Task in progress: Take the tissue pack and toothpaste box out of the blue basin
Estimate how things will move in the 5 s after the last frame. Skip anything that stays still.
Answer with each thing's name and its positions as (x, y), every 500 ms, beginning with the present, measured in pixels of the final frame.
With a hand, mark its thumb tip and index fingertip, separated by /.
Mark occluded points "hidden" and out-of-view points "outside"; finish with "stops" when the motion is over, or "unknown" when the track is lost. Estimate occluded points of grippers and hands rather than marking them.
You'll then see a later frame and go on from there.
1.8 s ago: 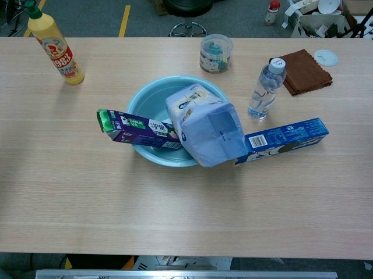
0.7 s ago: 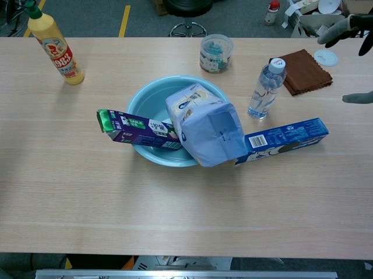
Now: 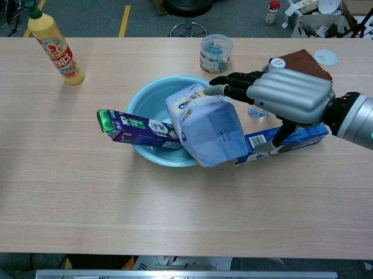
light blue tissue pack: (206, 124) (202, 119) (197, 104) (212, 62) (273, 20) (337, 17) (352, 42) (326, 84) (308, 106) stops
purple toothpaste box: (140, 129) (140, 128) (141, 128) (146, 127) (150, 127) (152, 127) stops
five-fingered robot hand: (255, 149)/(204, 92) (233, 143)/(193, 100) (218, 129)/(184, 92) (231, 90)/(203, 44) (286, 48)/(270, 0) (348, 43)/(338, 0) (369, 64)/(358, 13) (360, 74)/(347, 16) (318, 77)/(294, 7) (245, 108)/(206, 46) (203, 128)/(165, 76)

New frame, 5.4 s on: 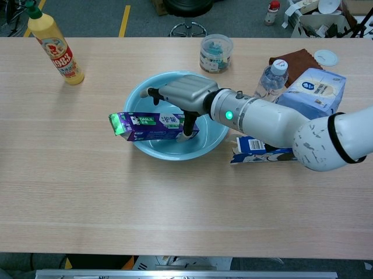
purple toothpaste box: (154, 127) (154, 127) (154, 124) (157, 101) (190, 54) (251, 22) (297, 25) (315, 50) (306, 65) (293, 78) (291, 81)
five-fingered robot hand: (177, 140)/(141, 96) (174, 141)/(138, 107) (163, 138)/(138, 109) (159, 117)/(142, 86) (191, 75)/(176, 36) (248, 42)/(239, 5) (290, 41)/(285, 5) (309, 67)/(300, 28) (303, 83)/(290, 43) (301, 83)/(276, 41) (315, 59)/(291, 14)

